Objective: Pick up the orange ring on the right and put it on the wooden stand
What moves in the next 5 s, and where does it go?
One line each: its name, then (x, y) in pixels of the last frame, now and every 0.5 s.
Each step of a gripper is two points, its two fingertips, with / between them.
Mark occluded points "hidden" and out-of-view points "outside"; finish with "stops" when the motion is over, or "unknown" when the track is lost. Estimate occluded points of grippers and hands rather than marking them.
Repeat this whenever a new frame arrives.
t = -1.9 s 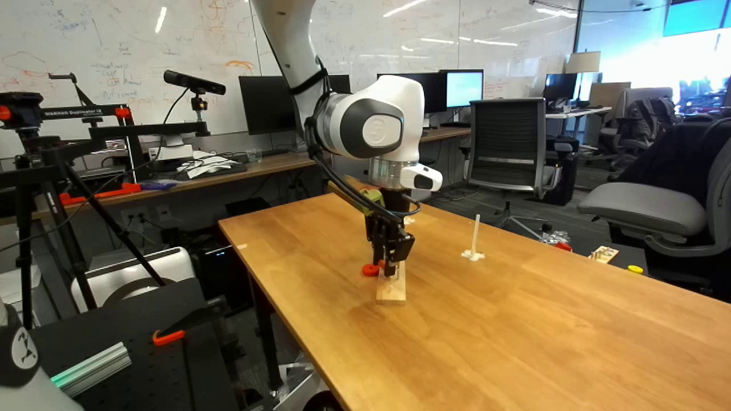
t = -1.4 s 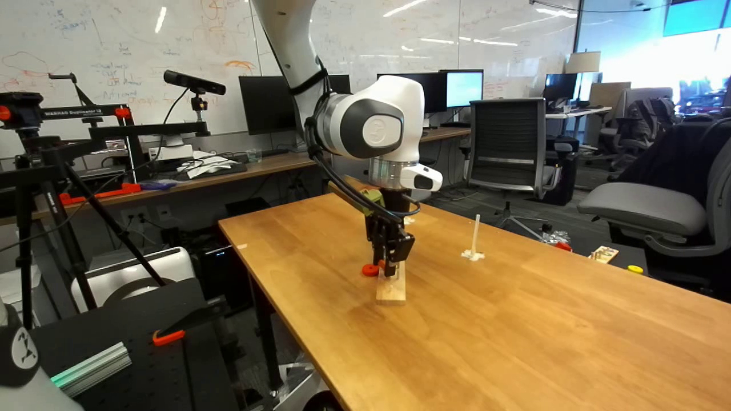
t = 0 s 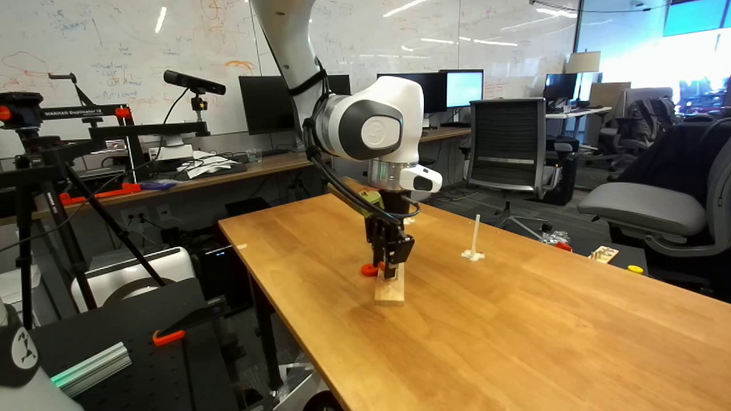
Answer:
orange ring: (384, 266) (379, 268) (373, 269) (365, 272) (351, 269) stops
wooden peg stand: (391, 277) (385, 279) (380, 280) (373, 281) (367, 281) stops
red ring: (369, 271) (365, 271) (361, 271) (356, 270) stops
gripper: (389, 276)/(378, 267) (386, 278)/(375, 268) (379, 280)/(368, 270) (370, 282)/(359, 272) (356, 279)/(346, 270) stops

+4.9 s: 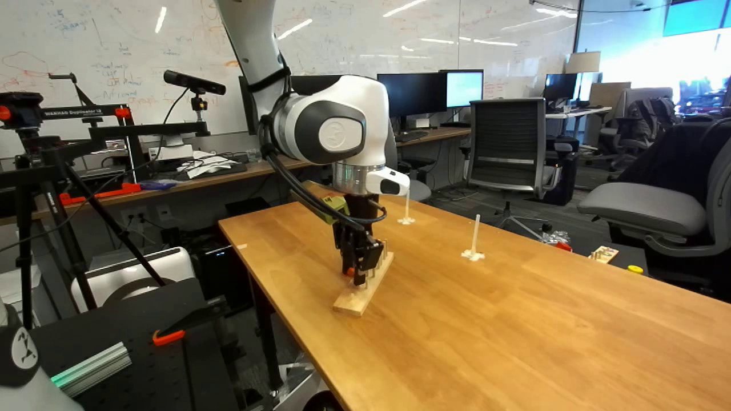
gripper: (359, 283)/(348, 273) (355, 283)/(345, 273) (357, 284)/(341, 271) (360, 286)/(335, 265) (354, 283)/(330, 263) (349, 273)/(323, 254) (341, 258)/(314, 241) (328, 254)/(305, 239) (322, 253)/(303, 241) stops

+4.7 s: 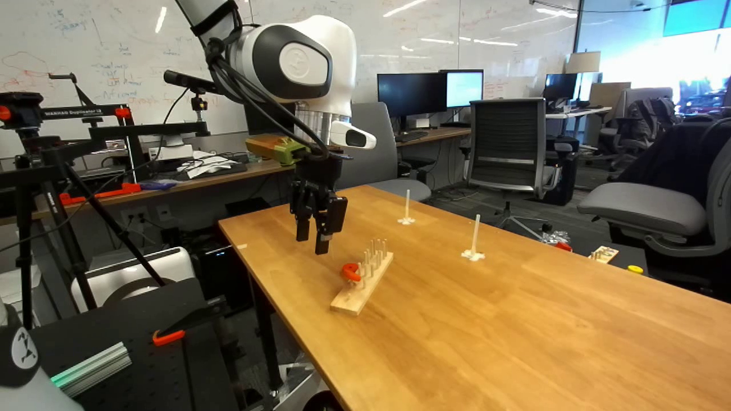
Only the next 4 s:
gripper: (322, 253)/(303, 241) (325, 251)/(303, 237) (325, 243)/(300, 231) (337, 245)/(314, 234) (341, 256)/(318, 245) (346, 264)/(323, 252) (346, 272)/(324, 259) stops

